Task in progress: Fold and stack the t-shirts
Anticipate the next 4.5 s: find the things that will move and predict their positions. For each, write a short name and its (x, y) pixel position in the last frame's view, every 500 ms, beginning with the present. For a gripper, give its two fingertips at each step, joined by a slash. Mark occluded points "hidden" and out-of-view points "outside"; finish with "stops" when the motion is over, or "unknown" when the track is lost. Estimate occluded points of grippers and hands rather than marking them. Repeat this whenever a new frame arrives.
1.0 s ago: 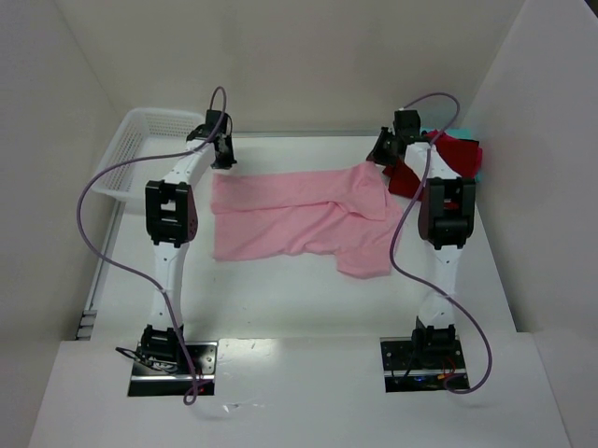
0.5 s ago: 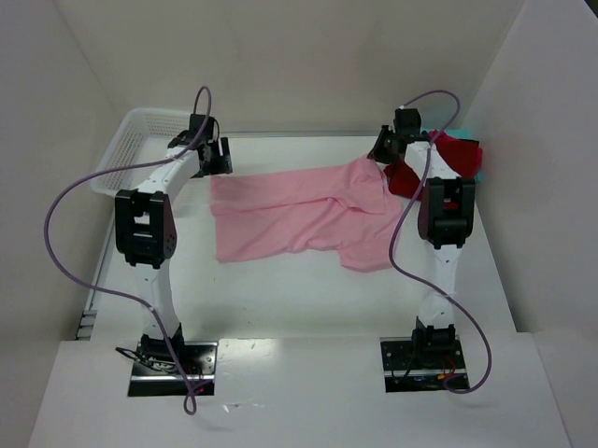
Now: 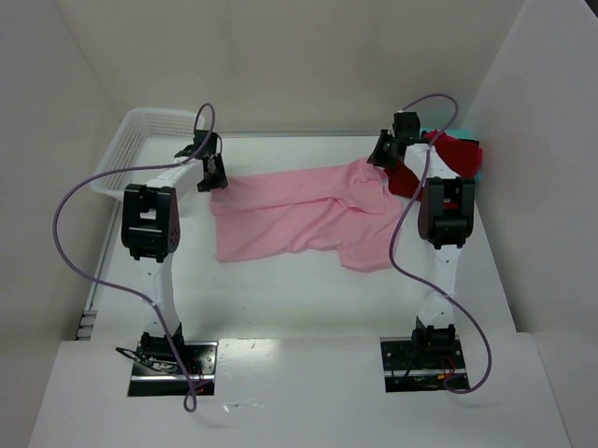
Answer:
robot's left gripper: (210, 190)/(222, 187) (219, 184)/(219, 184) (222, 167)/(222, 167) (215, 169)/(226, 166) (225, 154)/(249, 150) (239, 161)/(262, 158) (239, 164)/(262, 161) (236, 164)/(259, 160) (236, 163)/(259, 159) (237, 146)/(262, 145)
robot's right gripper: (368, 161)/(371, 163) (368, 163)/(371, 164) (369, 155)/(371, 156) (367, 151)/(381, 157) (374, 134)/(376, 135) (347, 169)/(347, 169) (357, 178)/(357, 178) (373, 186)/(373, 186) (382, 185)/(385, 186) (361, 149)/(370, 152)

